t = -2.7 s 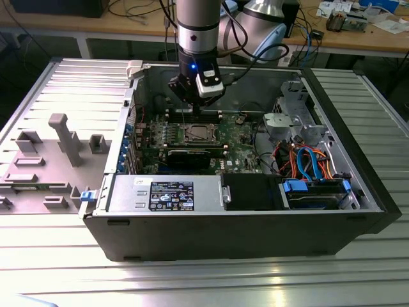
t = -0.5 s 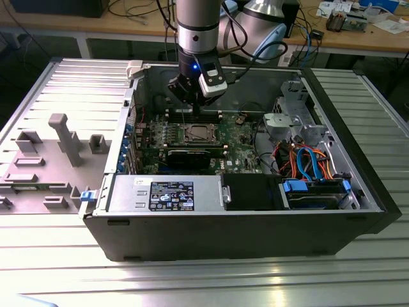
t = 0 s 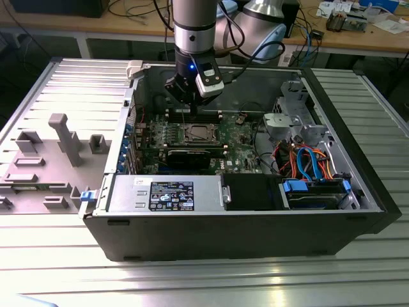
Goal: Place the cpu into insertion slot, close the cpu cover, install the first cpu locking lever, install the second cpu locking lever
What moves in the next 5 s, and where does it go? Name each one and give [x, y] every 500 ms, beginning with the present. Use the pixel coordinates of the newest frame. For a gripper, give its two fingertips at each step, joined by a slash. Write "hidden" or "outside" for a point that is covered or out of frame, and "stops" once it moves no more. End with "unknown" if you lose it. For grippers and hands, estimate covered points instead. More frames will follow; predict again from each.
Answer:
gripper: [194, 115]/[194, 115] [193, 115]/[193, 115] [193, 115]/[193, 115] [193, 115]/[193, 115] [192, 115]/[192, 115] [189, 115]/[189, 115] [187, 115]/[187, 115] stops

